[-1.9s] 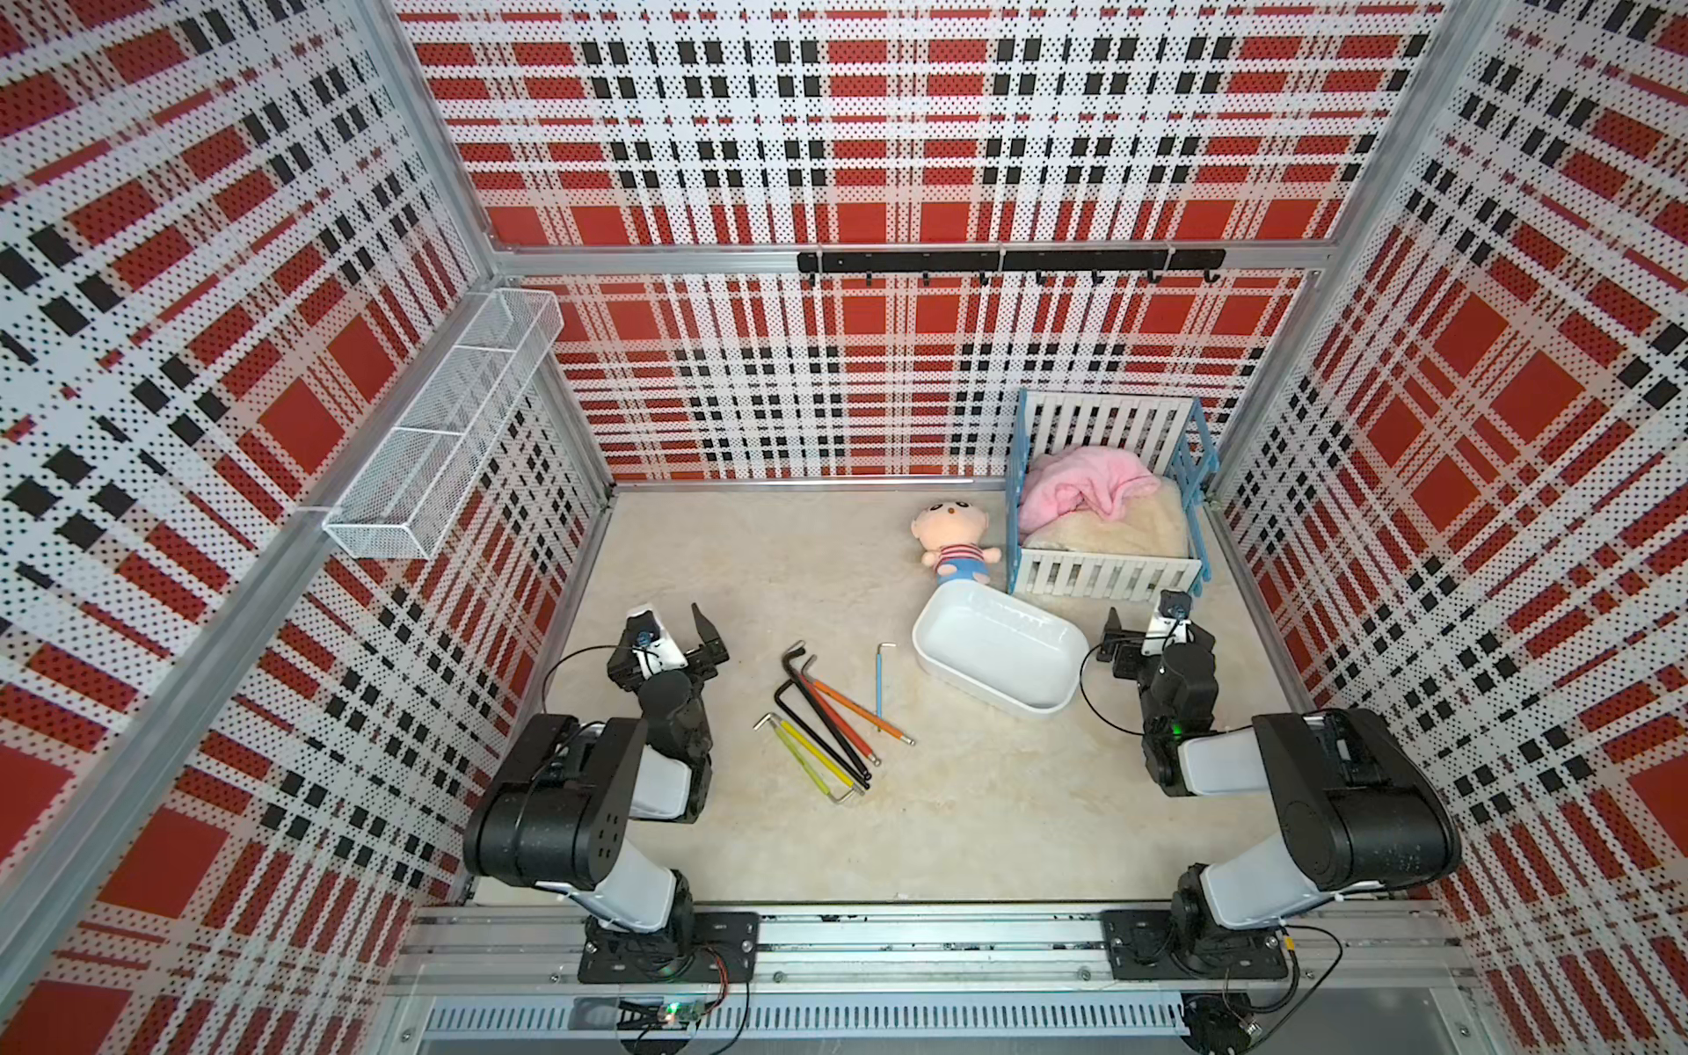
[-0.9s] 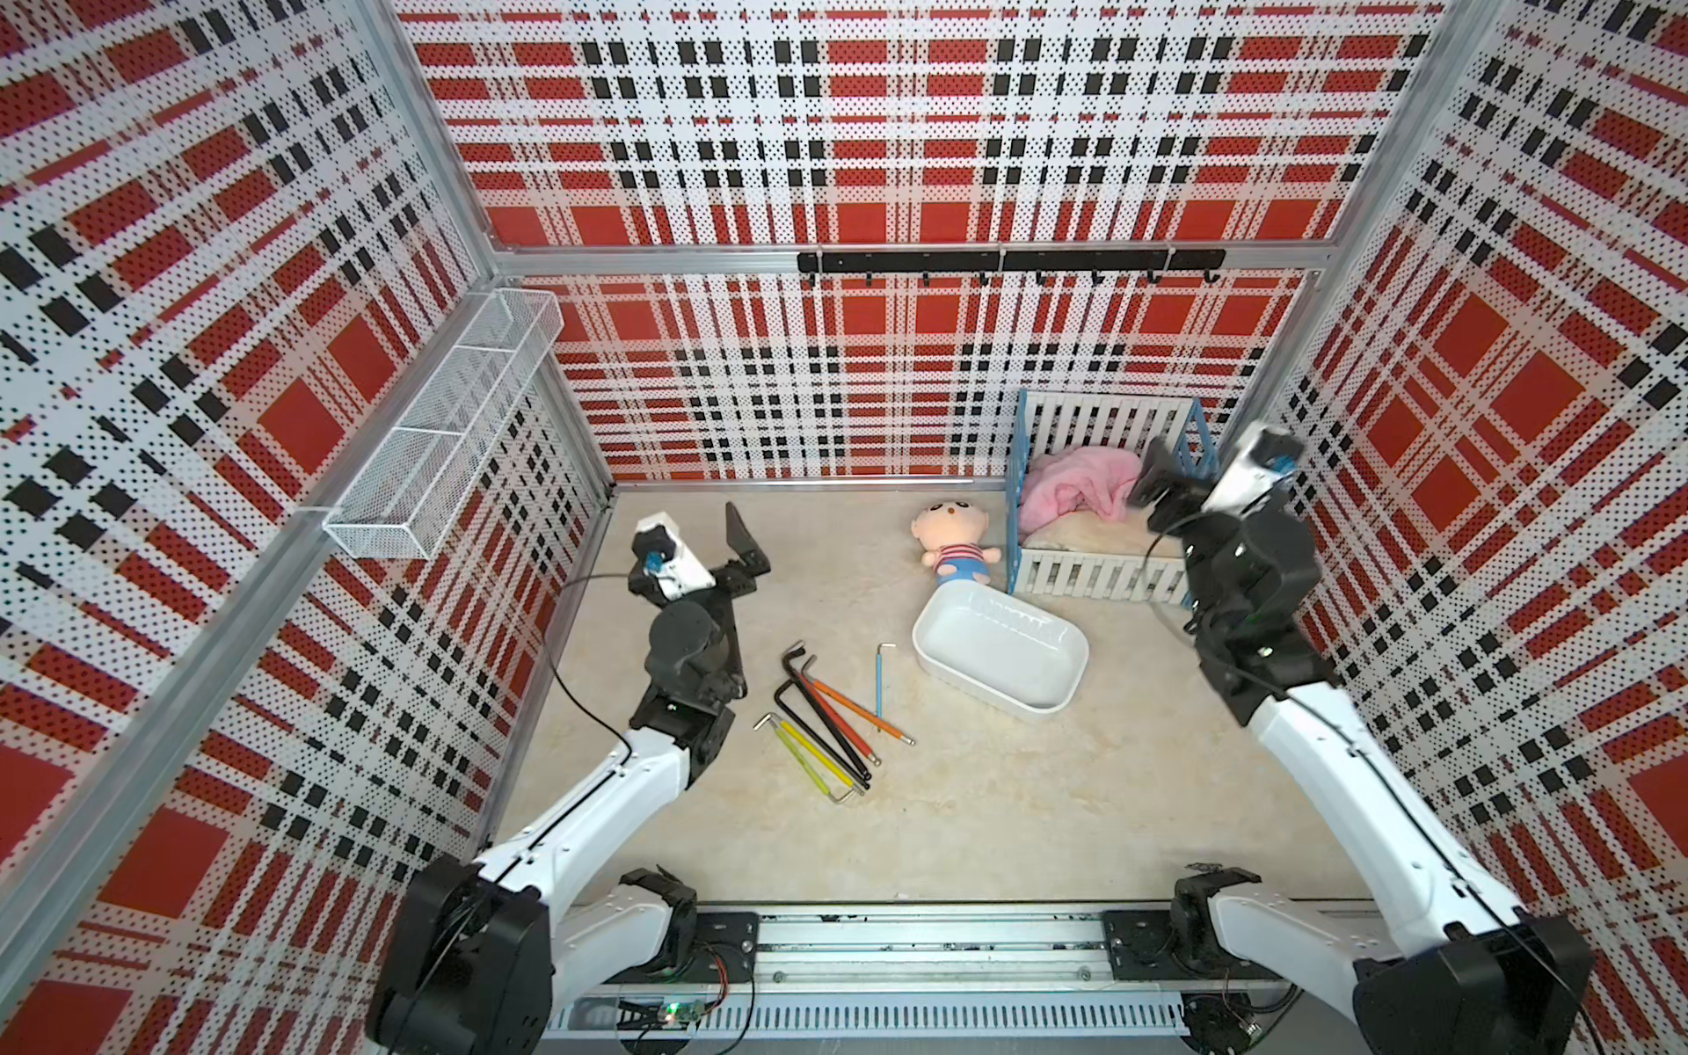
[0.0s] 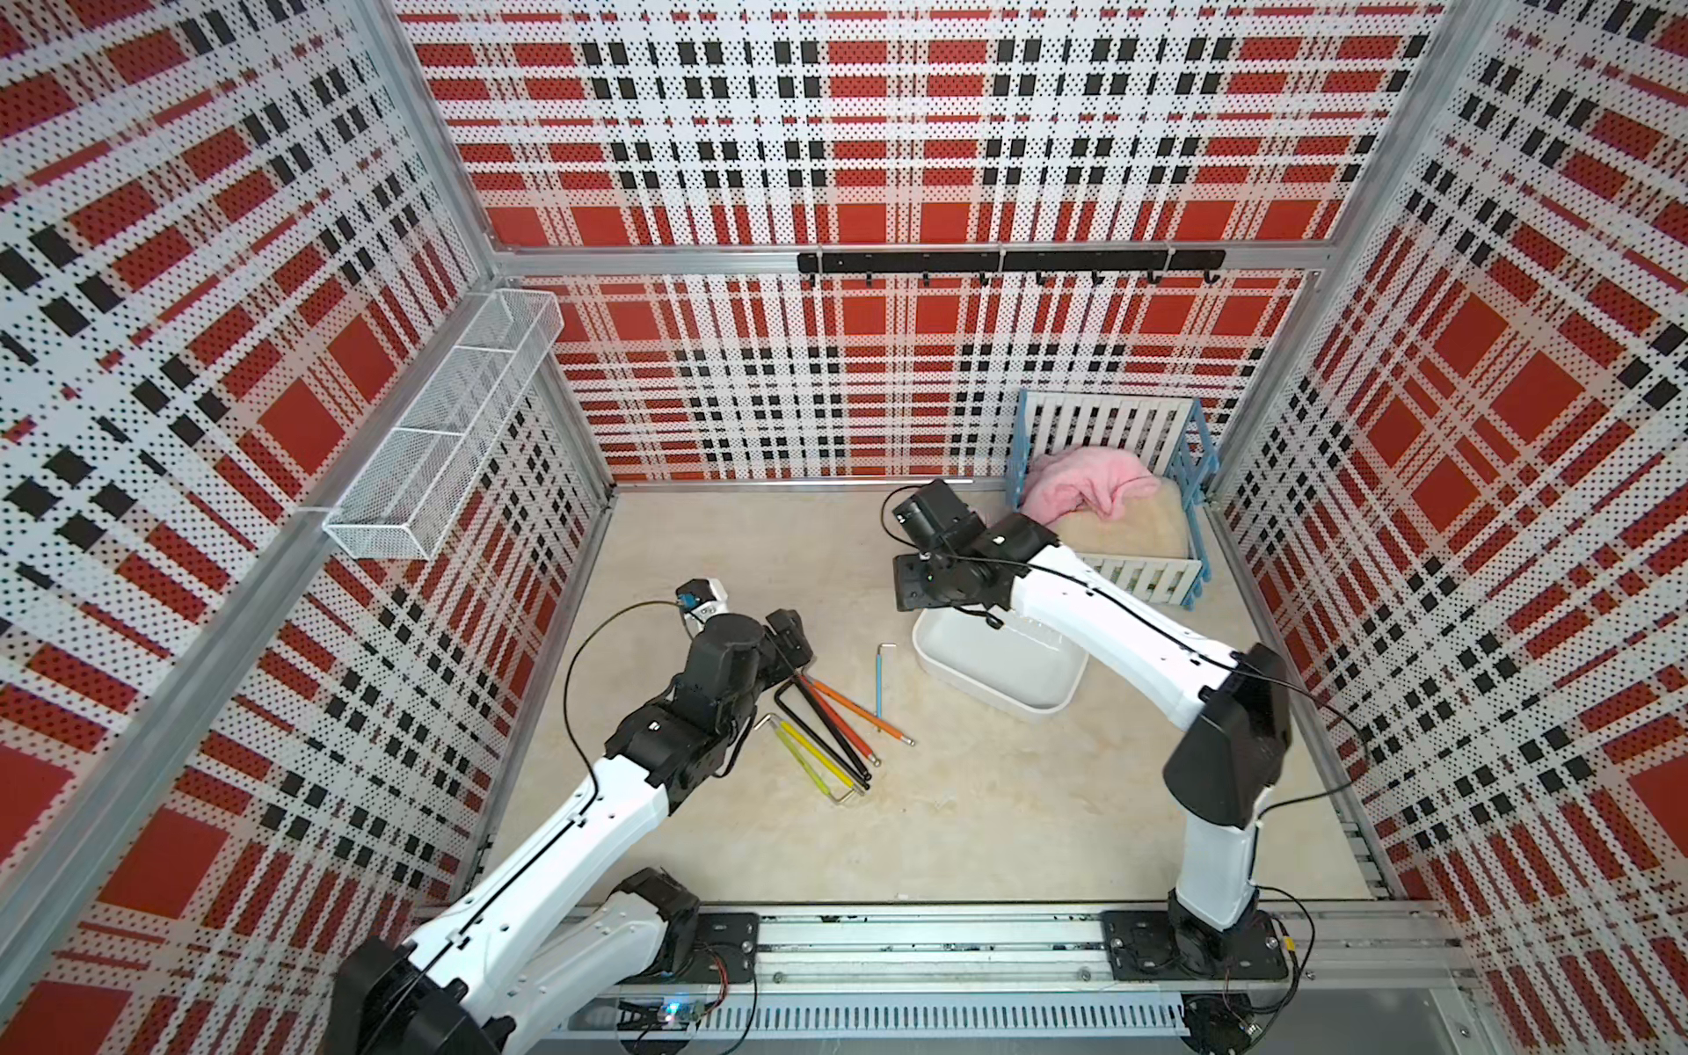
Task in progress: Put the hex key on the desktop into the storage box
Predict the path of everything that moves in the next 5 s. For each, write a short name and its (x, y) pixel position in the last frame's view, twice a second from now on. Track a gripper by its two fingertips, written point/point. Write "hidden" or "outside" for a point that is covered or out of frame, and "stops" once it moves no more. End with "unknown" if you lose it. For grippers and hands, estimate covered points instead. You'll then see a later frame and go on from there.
light blue hex key: (878, 680) (878, 680) (878, 680) (878, 680) (880, 681) (885, 683) (880, 673) (872, 655) (873, 628) (970, 617) (996, 639)
left gripper: (775, 617)/(799, 617) (747, 625)/(767, 625) (737, 635)/(759, 633) (753, 677)/(772, 659) (770, 732)/(780, 694) (764, 755)/(772, 716) stops
right gripper: (902, 607)/(923, 609) (876, 654)/(900, 654) (864, 674)/(891, 673) (862, 676)/(891, 674) (866, 677)/(891, 675) (876, 676)/(889, 675) (872, 669)/(883, 667) (864, 653)/(875, 650) (862, 628)/(873, 625) (959, 623)/(970, 616) (986, 647)/(995, 638)

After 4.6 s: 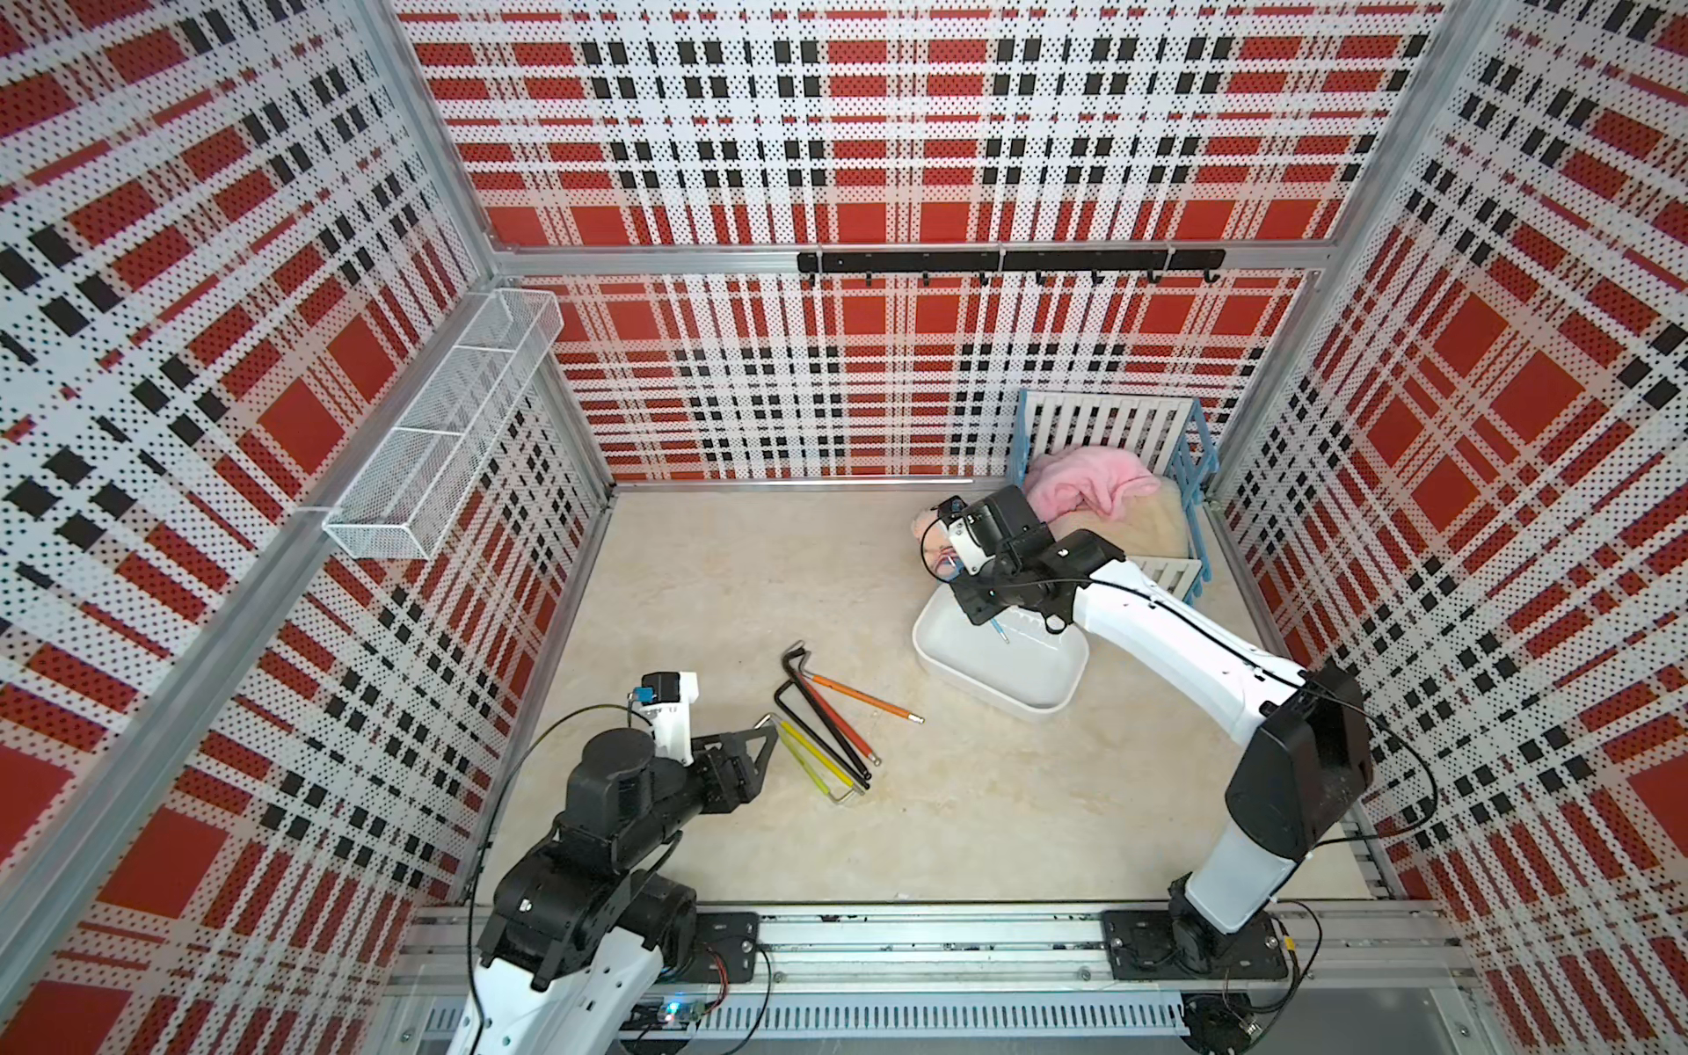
light blue hex key: (989, 615) (998, 645) (1002, 673) (992, 678) (986, 675) (986, 675) (986, 675) (986, 675) hidden hidden hidden
right gripper: (979, 622)/(989, 615) (987, 653)/(996, 644) (992, 680)/(1002, 670) (989, 688)/(1002, 675) (976, 659)/(997, 646) (952, 628)/(974, 615) (875, 669)/(898, 656) (841, 695)/(865, 680) stops

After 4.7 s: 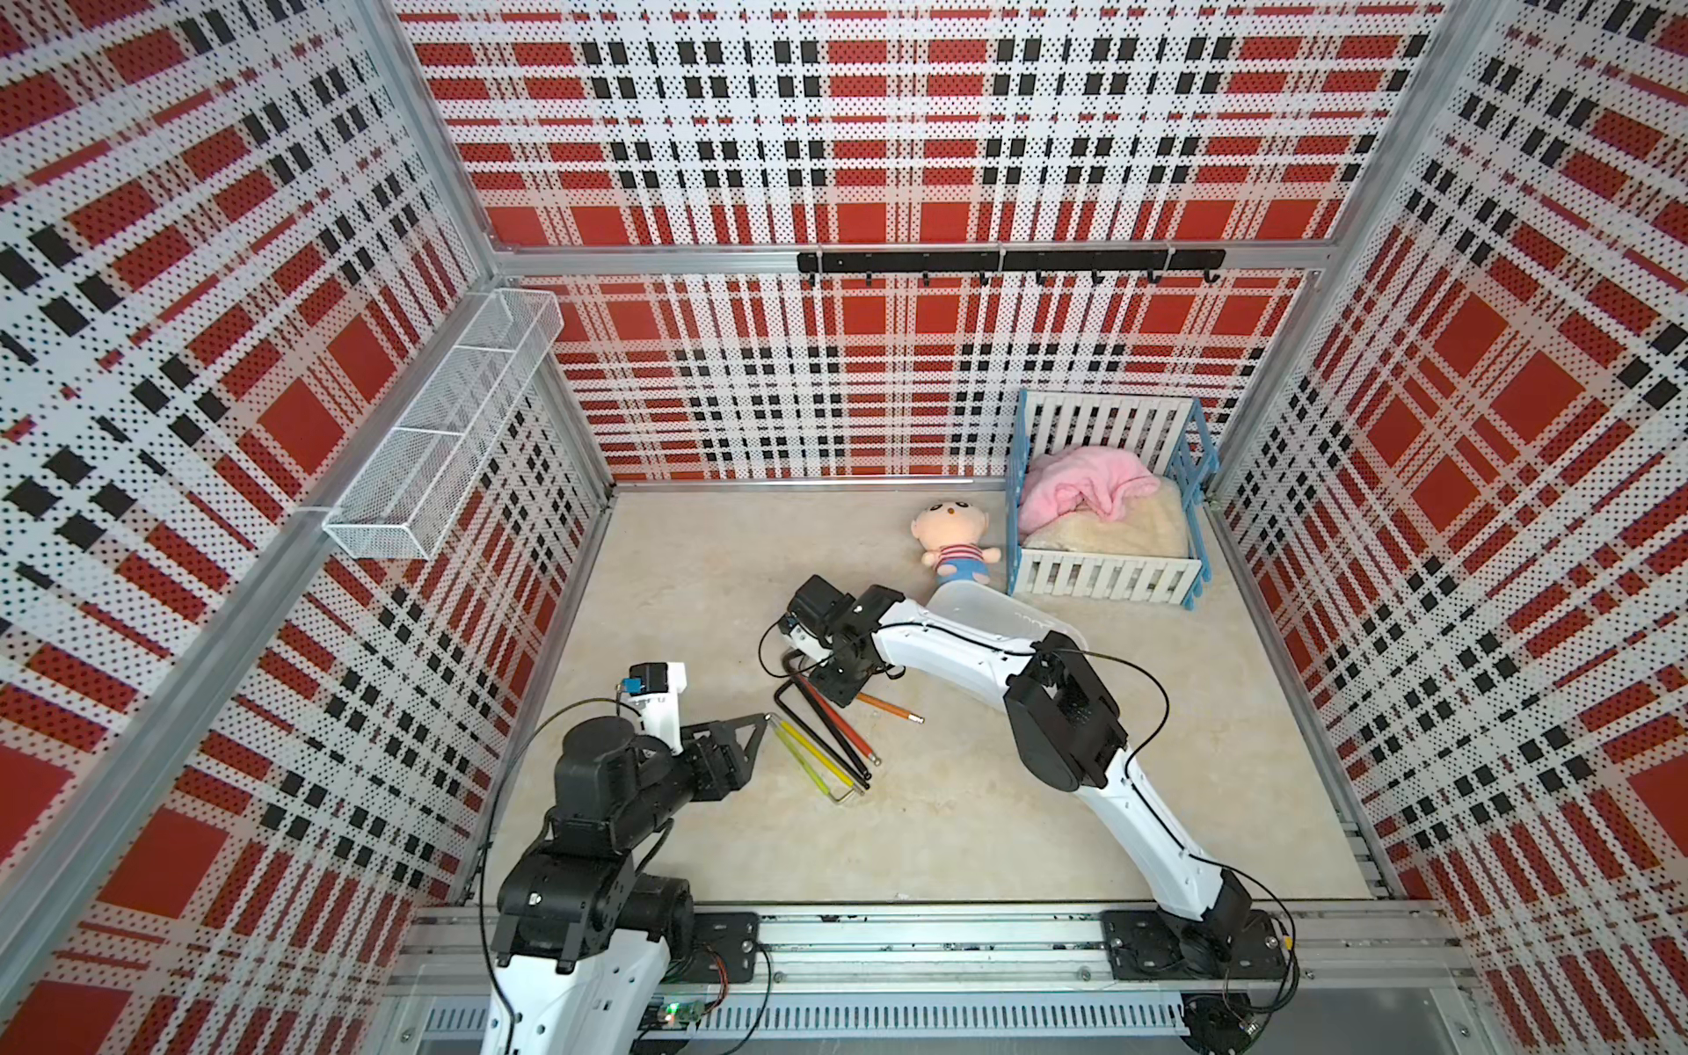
orange hex key: (862, 694) (862, 697) (862, 697) (866, 681) (926, 633) (971, 631) (1005, 649) (1003, 668) (994, 678) stops
right gripper: (836, 704)/(857, 686) (838, 701)/(854, 689) (840, 697)/(853, 690) (847, 679)/(858, 671) (911, 628)/(922, 620) (955, 629)/(965, 620) (984, 651)/(994, 641) (982, 668)/(992, 658) (978, 678)/(988, 669) (972, 684)/(988, 671) (956, 646)/(975, 631)

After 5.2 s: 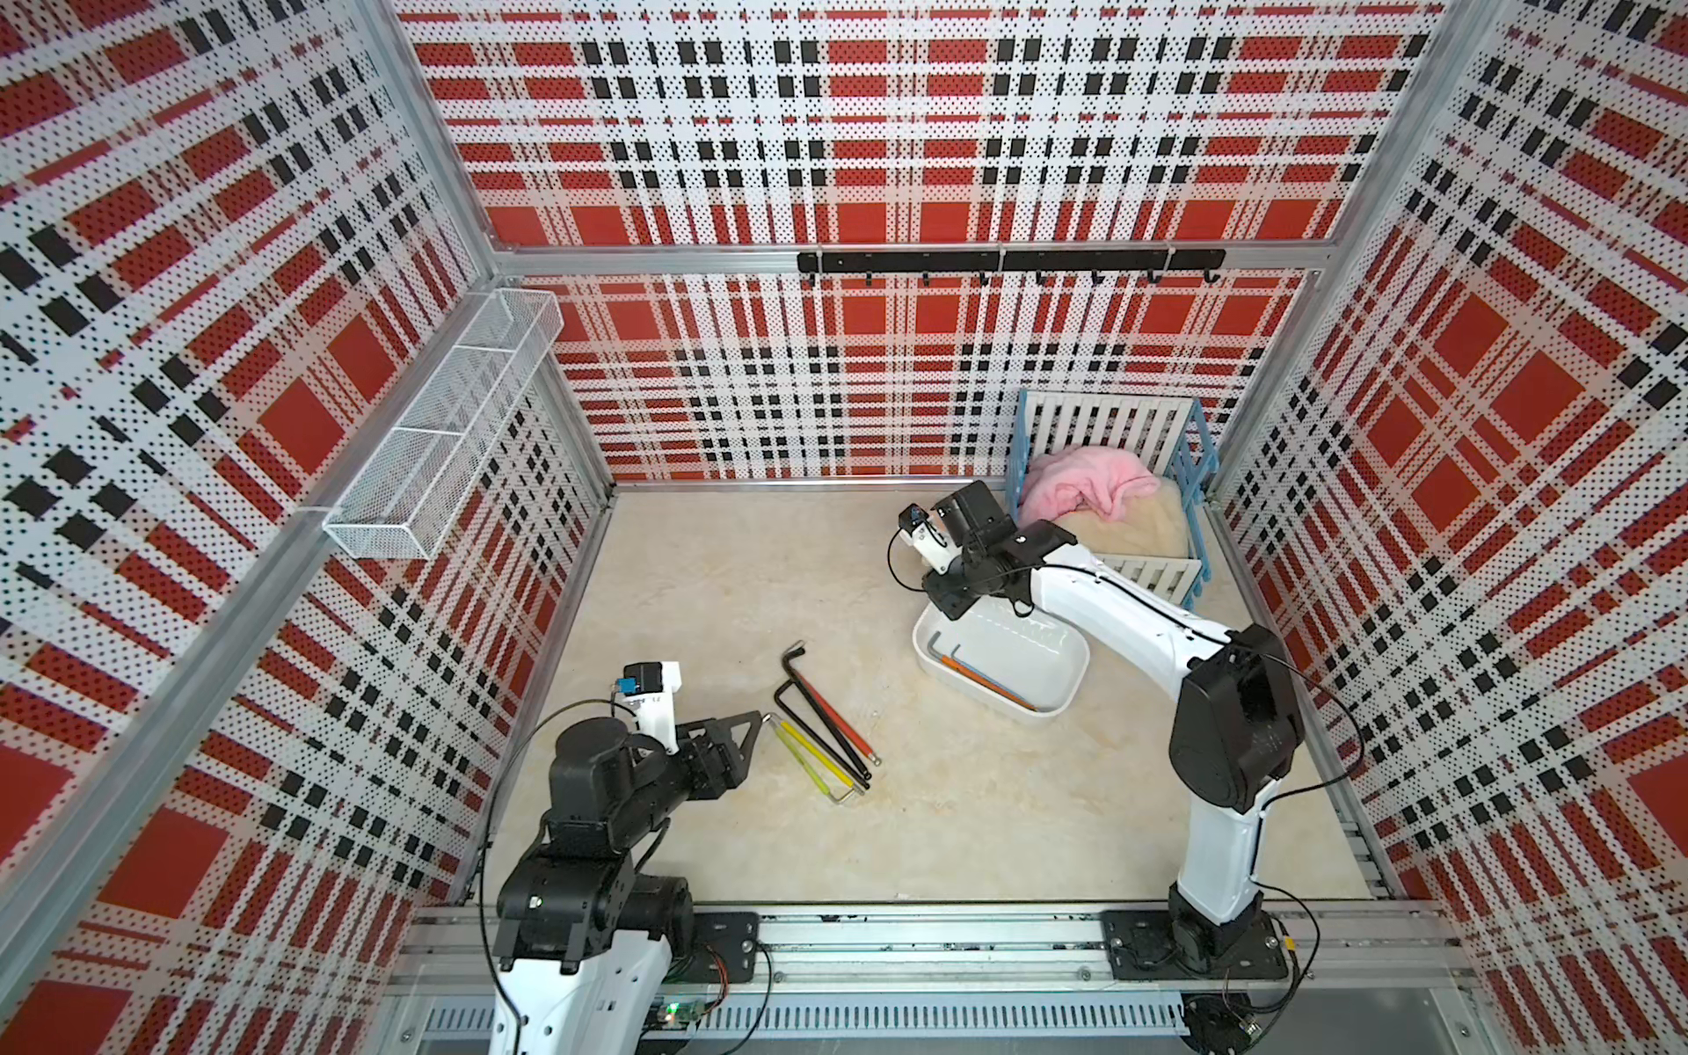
large black hex key: (823, 707) (823, 707) (823, 707) (823, 707) (824, 706) (828, 704) (842, 693) (885, 666) (954, 639) (1007, 645) (1008, 646)
right gripper: (947, 620)/(965, 607) (816, 681)/(839, 668) (806, 694)/(827, 684) (802, 707)/(823, 694) (803, 705)/(822, 693) (807, 701)/(820, 691) (821, 688)/(834, 678) (862, 654)/(875, 645) (931, 625)/(944, 617) (983, 643)/(996, 633) (984, 646)/(998, 636)

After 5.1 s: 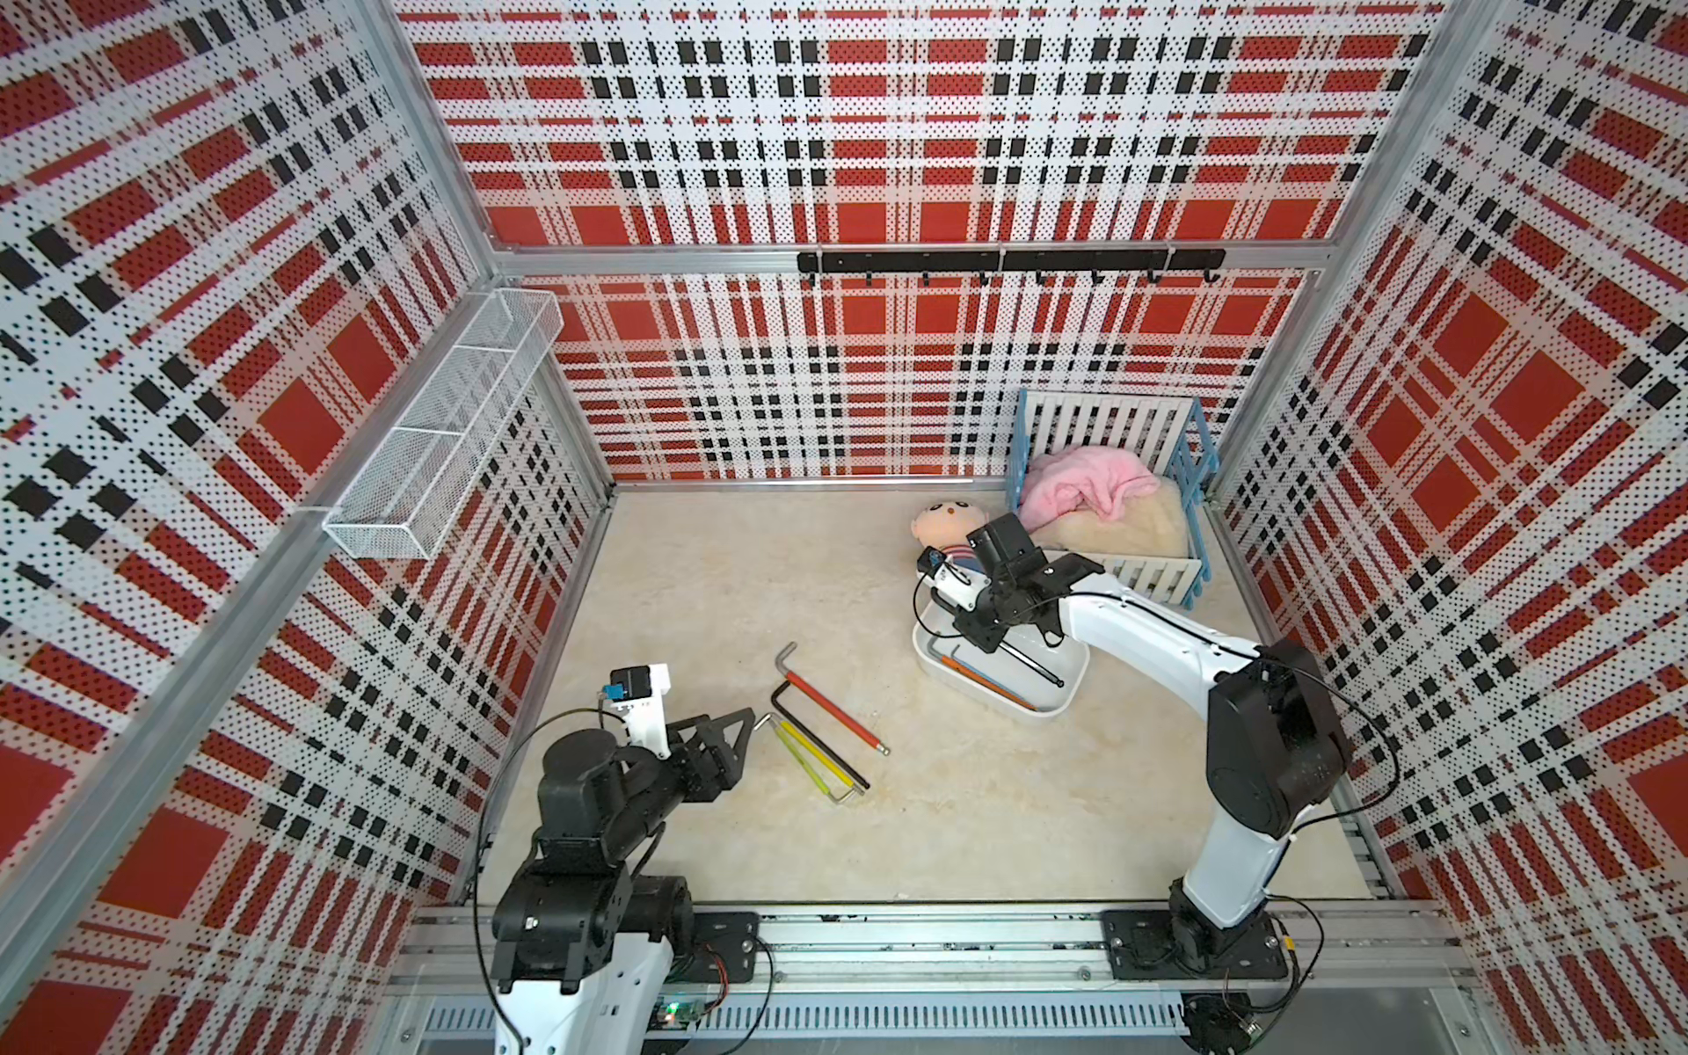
right gripper: (984, 646)/(997, 636) (981, 659)/(994, 649) (976, 667)/(989, 657) (971, 672)/(989, 657) (963, 655)/(984, 642) (899, 652)/(920, 638) (818, 679)/(839, 665) (807, 692)/(828, 678) (801, 708)/(822, 692) stops

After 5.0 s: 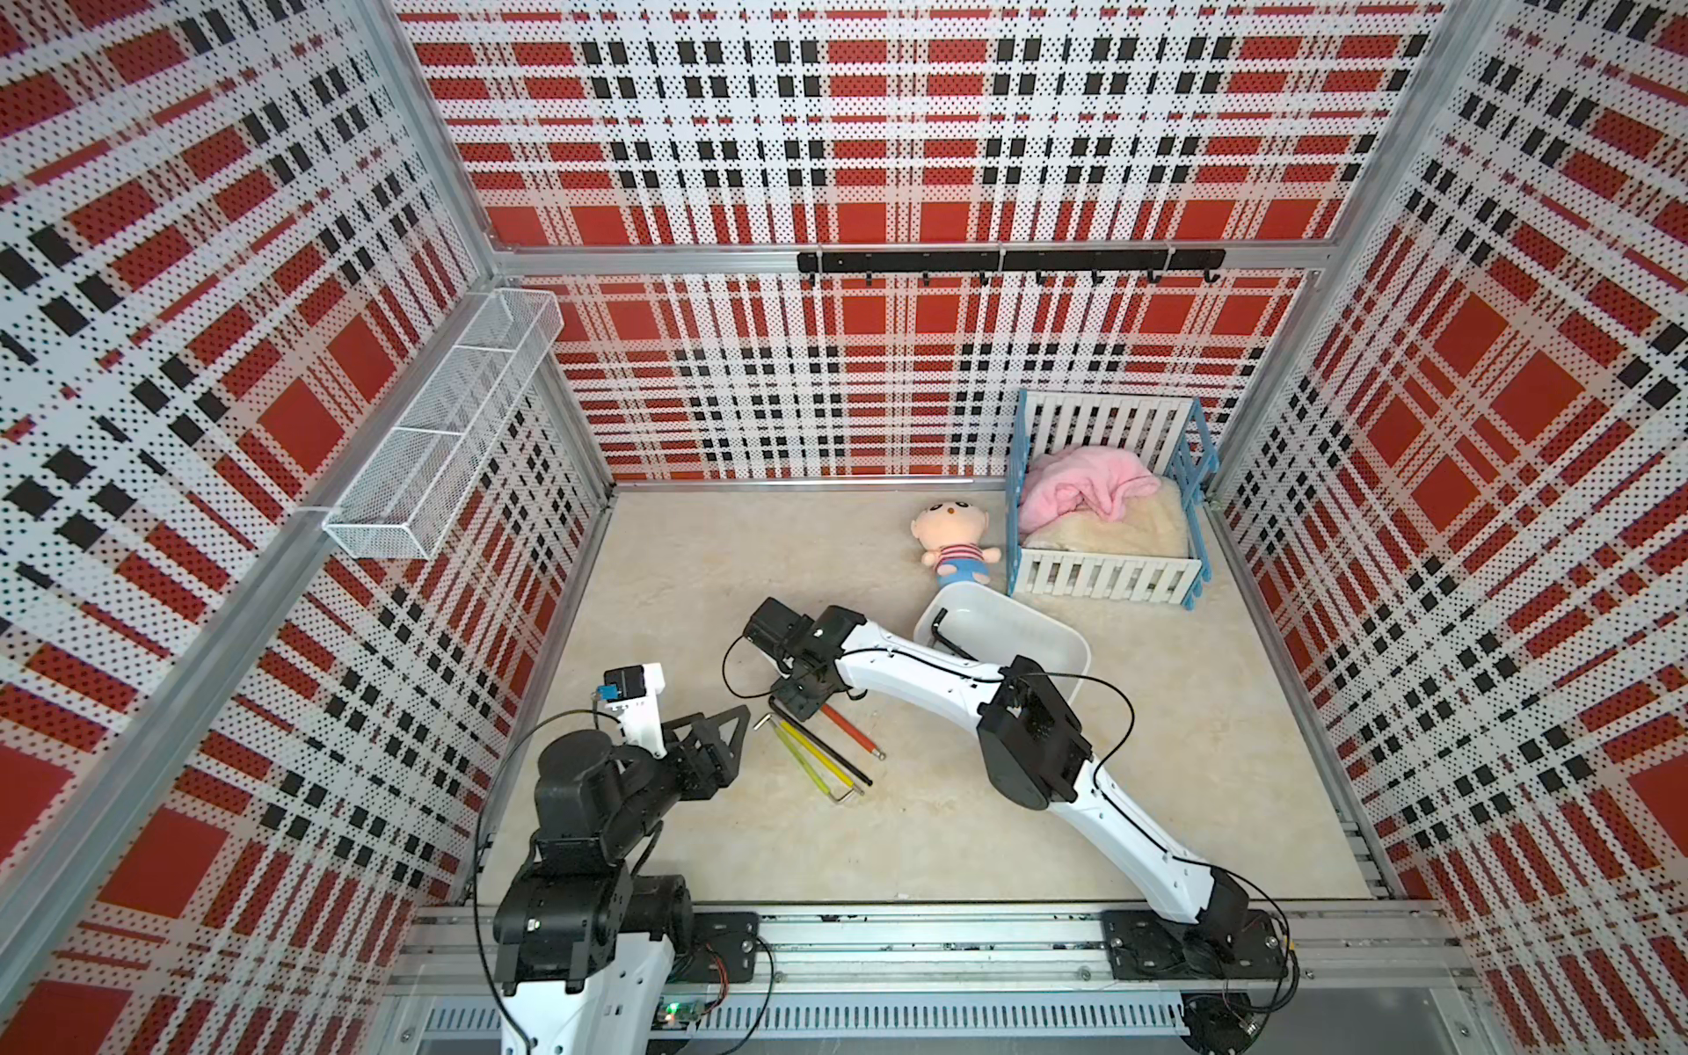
red hex key: (831, 707) (852, 686) (901, 633) (977, 633) (1009, 641) (1008, 651) (1001, 661) stops
right gripper: (802, 712)/(818, 699) (828, 688)/(841, 678) (878, 627)/(891, 619) (953, 626)/(967, 618) (984, 636)/(997, 627) (981, 648)/(995, 638) (976, 659)/(990, 648) (971, 670)/(986, 657) (958, 653)/(977, 640) (930, 648)/(951, 635) (870, 670)/(891, 657)

